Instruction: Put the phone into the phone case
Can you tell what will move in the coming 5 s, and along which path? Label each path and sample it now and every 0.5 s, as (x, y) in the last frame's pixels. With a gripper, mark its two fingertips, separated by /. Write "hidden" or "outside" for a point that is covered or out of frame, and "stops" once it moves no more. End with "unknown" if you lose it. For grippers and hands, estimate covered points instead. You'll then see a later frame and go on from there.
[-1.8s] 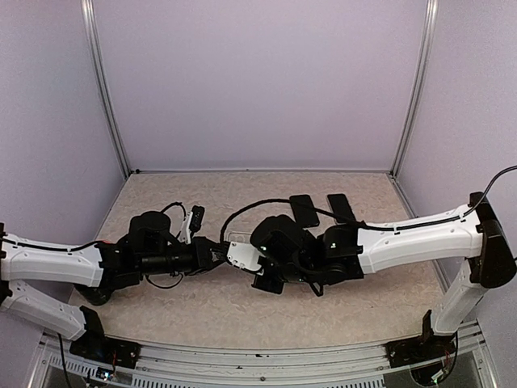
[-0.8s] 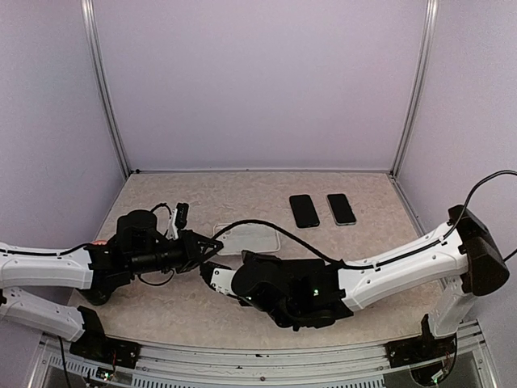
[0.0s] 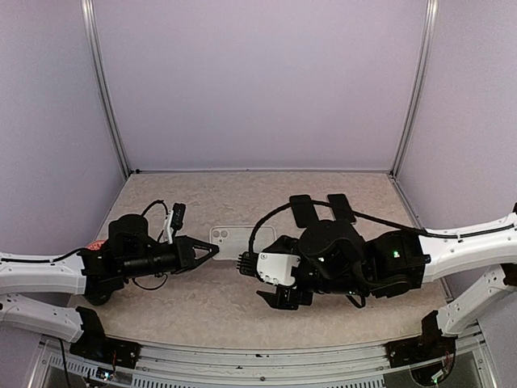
black smartphone: hidden (301, 269) (301, 269) (301, 269) (299, 264) (298, 257) (298, 252) (298, 251) (299, 249) stops
clear phone case: (243, 242) (236, 257) (232, 261) (230, 264) (231, 267) (232, 271) (236, 273) (242, 273) (247, 274) stops
robot's left gripper: (215, 250)/(217, 249) (210, 261)/(213, 260) (204, 264)/(207, 263) (206, 267)/(208, 265) (204, 266)/(207, 265) (203, 274)/(205, 272) (212, 277)/(215, 276) (219, 282)/(221, 281) (222, 279)/(225, 278) stops
robot's right gripper: (259, 290)/(266, 251) (291, 280)/(300, 241) (296, 286)/(299, 255) (287, 286)/(287, 258) (282, 279)/(282, 259) (282, 275)/(282, 255) (272, 262)/(275, 241) (277, 247)/(298, 225) (286, 241)/(310, 224) (283, 244)/(308, 229) (285, 242)/(303, 231)

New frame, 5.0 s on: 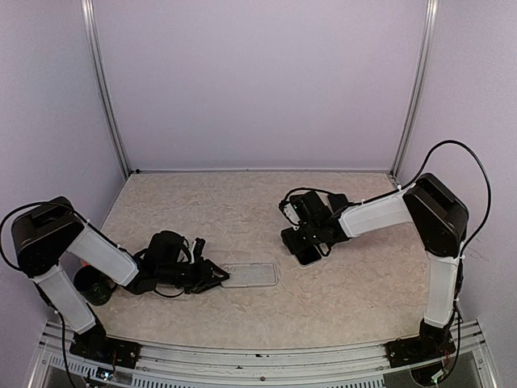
black smartphone: (301, 247) (301, 247) (301, 247) (301, 249) (301, 251) (298, 254) (276, 260) (263, 269) (258, 274) stops
robot's left gripper: (221, 281)/(228, 276) (222, 280)/(228, 275) (221, 281)/(227, 276) (217, 279)/(223, 274) (216, 278)/(223, 272) (215, 278)/(222, 272) (215, 278)/(222, 272) (215, 278)/(222, 272) (215, 278)/(222, 272) (215, 278)/(222, 272) (214, 263)/(221, 257)
robot's right gripper: (285, 241)/(302, 232) (284, 246)/(302, 233) (287, 236)/(311, 223) (284, 243)/(307, 231) (284, 242)/(302, 232) (278, 250)/(292, 236) (260, 264)/(265, 244) (248, 279)/(246, 256) (244, 287)/(240, 263) (241, 280)/(240, 254) (273, 262)/(287, 244)

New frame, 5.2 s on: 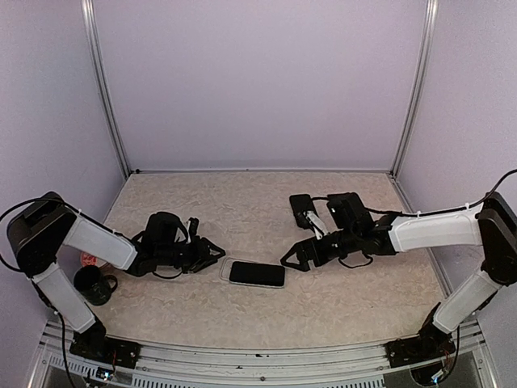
black smartphone: (257, 274) (257, 274) (257, 274) (257, 274) (256, 275) (255, 276) (253, 276) (253, 271) (259, 263) (264, 269) (263, 271)
clear phone case: (249, 272) (249, 272) (249, 272) (249, 273) (250, 277) (251, 281) (251, 284) (251, 284) (251, 283) (254, 281) (256, 280)
robot's left gripper: (216, 259)/(224, 253) (218, 261)/(225, 255) (221, 267)/(227, 262) (220, 269)/(228, 266) (223, 270)/(231, 267) (224, 271)/(232, 268) (223, 272)/(231, 269) (222, 271)/(230, 268) (215, 270)/(224, 266) (224, 273)/(232, 269) (227, 277)/(234, 273)
robot's right gripper: (282, 261)/(300, 255) (283, 258)/(299, 269) (276, 263)/(291, 277) (272, 262)/(285, 276) (270, 260)/(281, 274) (269, 262)/(277, 273) (263, 270)/(269, 279) (260, 269)/(261, 270) (267, 259)/(268, 260) (272, 268)/(273, 269) (271, 268)/(272, 269)

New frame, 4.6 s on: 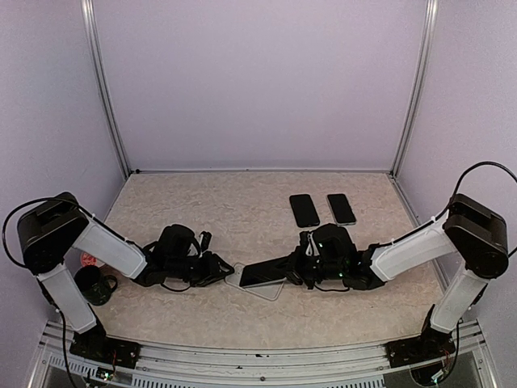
black smartphone: (266, 272) (261, 271) (257, 270) (256, 272) (256, 275) (249, 274) (246, 272) (247, 272) (250, 272) (250, 265) (249, 263)
clear phone case: (255, 280) (256, 280) (256, 279) (256, 278) (255, 280) (249, 280) (246, 278) (247, 277) (248, 276) (249, 268) (248, 265)
robot's left gripper: (226, 275)/(233, 271) (227, 277)/(234, 273) (228, 277)/(235, 272) (228, 277)/(235, 272) (229, 281)/(236, 276) (233, 279)/(240, 273) (235, 279)/(240, 273) (237, 276)/(240, 271) (240, 273)/(241, 271) (239, 265)/(240, 263) (238, 265)/(238, 263)
robot's right gripper: (273, 268)/(274, 269) (268, 268)/(269, 269) (264, 268)/(265, 269) (264, 270)/(265, 271) (265, 273)/(265, 274) (259, 271)/(259, 272) (256, 271)/(257, 272) (257, 270)/(257, 273) (257, 268)/(258, 275) (268, 258)/(274, 265) (284, 244)/(294, 245)

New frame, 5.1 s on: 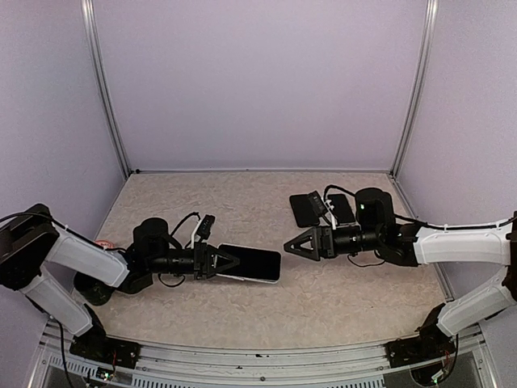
robot's left gripper: (238, 263)/(239, 262) (239, 258)/(238, 258) (243, 256)/(242, 256) (243, 258)/(242, 257) (244, 257)/(242, 256) (245, 256)/(243, 255) (246, 258)/(245, 258) (245, 263)/(245, 263) (245, 263)/(245, 263) (244, 263)/(244, 263) (234, 249)/(234, 249)
robot's right gripper: (286, 246)/(295, 246) (291, 261)/(287, 258) (291, 267)/(284, 264) (287, 266)/(284, 265) (281, 264)/(280, 264) (280, 259)/(280, 259) (278, 248)/(280, 247) (278, 245)/(282, 242) (278, 255)/(281, 252) (279, 259)/(281, 257) (280, 262)/(285, 259)

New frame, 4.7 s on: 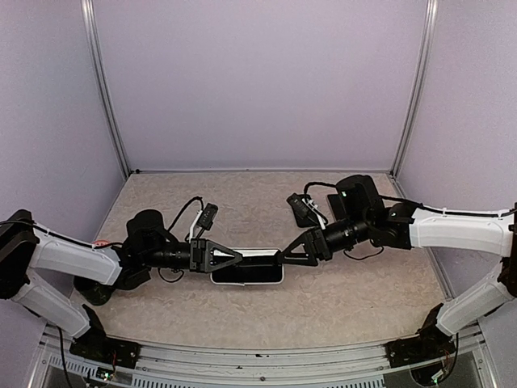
black smartphone: (247, 266) (244, 262) (241, 257) (239, 256) (241, 261) (246, 268) stops
clear phone case: (247, 267) (244, 263) (241, 258) (239, 256) (241, 262) (246, 269) stops
robot's left gripper: (241, 257)/(241, 257) (232, 244)/(232, 244) (233, 247)/(234, 247) (231, 247)/(231, 247) (232, 251)/(233, 252) (241, 258)/(242, 258) stops
robot's right gripper: (279, 260)/(285, 255) (277, 261)/(281, 261) (270, 261)/(271, 262) (268, 262)/(268, 263) (275, 248)/(284, 236) (291, 262)/(299, 221) (254, 287)/(262, 243) (241, 289)/(249, 246) (239, 292)/(248, 250) (239, 283)/(251, 242) (238, 286)/(250, 244)

